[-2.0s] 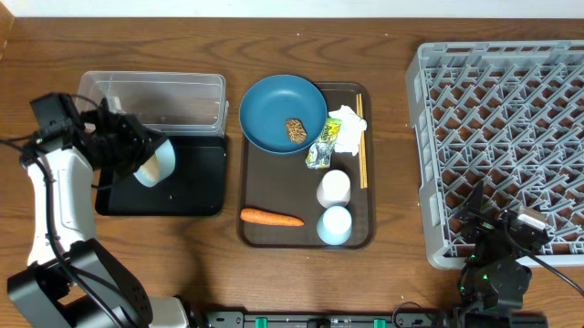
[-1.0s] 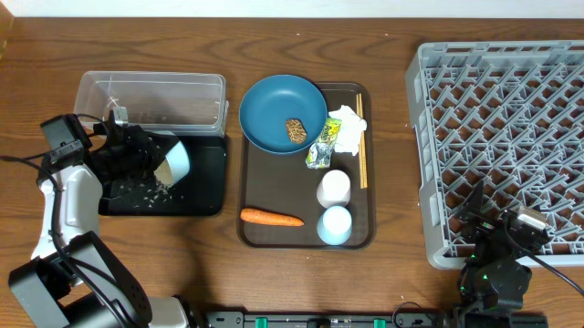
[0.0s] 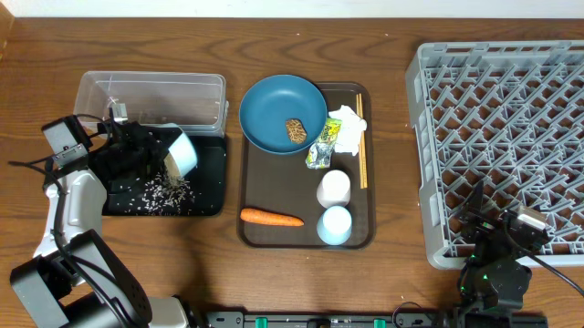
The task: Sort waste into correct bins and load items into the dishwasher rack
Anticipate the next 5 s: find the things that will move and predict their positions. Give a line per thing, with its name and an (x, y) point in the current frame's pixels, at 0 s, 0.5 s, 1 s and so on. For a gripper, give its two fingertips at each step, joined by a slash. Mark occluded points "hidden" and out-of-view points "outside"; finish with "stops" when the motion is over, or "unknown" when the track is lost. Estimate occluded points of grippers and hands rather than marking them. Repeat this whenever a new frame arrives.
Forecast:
light blue bowl: (178, 151) (181, 153) (171, 155) (169, 153) (168, 151) (166, 149) (162, 145) (158, 140) (161, 139) (158, 143) (153, 148)
robot's left gripper: (179, 131)/(179, 130) (179, 134)/(179, 133) (165, 134)/(165, 133) (164, 133)/(163, 132) (161, 131)/(161, 131) (159, 129)/(158, 129) (153, 125)/(153, 124) (149, 121)/(148, 120) (157, 120)/(156, 119) (159, 118)/(158, 117) (146, 113)/(146, 112)

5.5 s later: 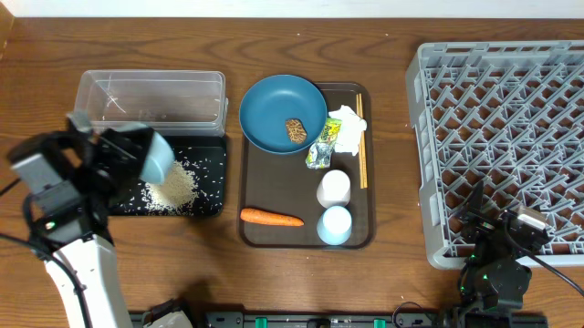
light blue bowl: (149, 153) (161, 158) (176, 150) (181, 131) (145, 139) (148, 138) (161, 131) (176, 122) (199, 118) (213, 162) (218, 176)
robot's left gripper: (156, 133)/(156, 132) (188, 141)/(189, 141) (207, 112)/(208, 111) (179, 111)/(179, 111) (135, 118)/(135, 117) (136, 118)/(136, 117) (138, 109)/(138, 108) (181, 106)/(181, 105) (205, 99)/(205, 99) (239, 144)/(240, 144) (247, 162)/(248, 162)

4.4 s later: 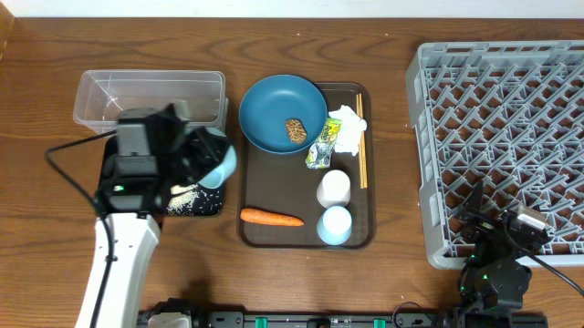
light blue bowl: (212, 159) (216, 177) (227, 174) (249, 176) (261, 178) (266, 181) stops
robot's left gripper: (230, 141)/(231, 140) (249, 162)/(250, 162) (261, 174)/(262, 174) (275, 179)/(276, 179) (291, 182)/(292, 182) (294, 185)/(295, 186) (293, 186)/(300, 187) (287, 181)/(309, 183) (274, 161)/(307, 163) (260, 144)/(307, 146) (281, 98)/(326, 104)

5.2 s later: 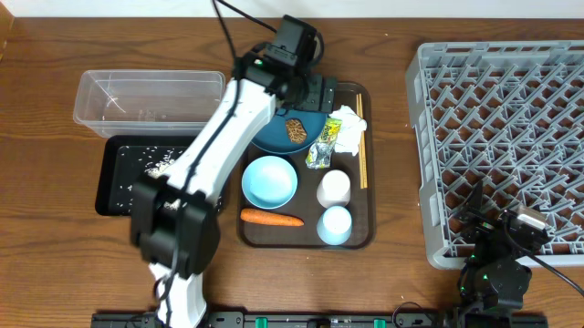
dark blue plate: (283, 114) (283, 114) (283, 114) (283, 114) (283, 114) (283, 112) (285, 108) (287, 105) (278, 103) (248, 103) (196, 119)
brown food scrap: (296, 130) (296, 130) (296, 130) (296, 130) (296, 130) (295, 129) (295, 128) hidden hidden hidden (193, 149)
robot's left gripper: (289, 93)/(331, 98) (300, 110)/(338, 118) (301, 107)/(339, 118) (305, 108)/(340, 117) (313, 115)/(336, 121) (323, 118)/(326, 118) (325, 116)/(326, 117) (331, 99)/(332, 99) (324, 91)/(325, 92) (292, 102)/(293, 102) (231, 99)/(232, 99)

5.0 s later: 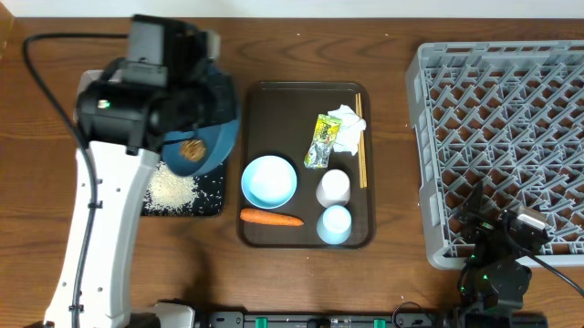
dark blue plate: (196, 119) (180, 148) (181, 150) (178, 152) (160, 155) (156, 166) (155, 174) (163, 149) (183, 127) (244, 118) (259, 102)
brown food scrap: (193, 149) (175, 176) hidden hidden hidden hidden hidden hidden (161, 203) (161, 203) hidden
robot's left gripper: (231, 99)/(232, 99) (203, 117)/(204, 117) (189, 130)/(190, 130) (174, 129)/(174, 129) (148, 132)/(148, 132) (138, 146)/(138, 146) (137, 152)/(137, 152) (131, 145)/(131, 144) (181, 106)/(181, 106) (254, 103)/(255, 103) (290, 91)/(291, 91)

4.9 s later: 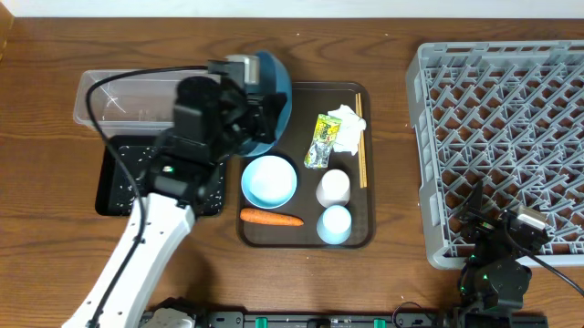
dark blue plate: (257, 104) (267, 96) (272, 99) (278, 104) (283, 107) (287, 109) (291, 111) stops
orange carrot: (271, 218) (271, 218) (271, 218) (271, 218) (271, 221) (270, 225) (270, 229) stops
robot's left gripper: (284, 93)/(285, 93) (307, 90)/(308, 91) (310, 94)/(311, 94) (308, 98)/(312, 99) (303, 96)/(315, 100) (276, 102)/(306, 111) (247, 176)/(293, 191) (227, 234)/(260, 200) (231, 245)/(252, 203) (242, 251)/(261, 209) (248, 256)/(264, 215)

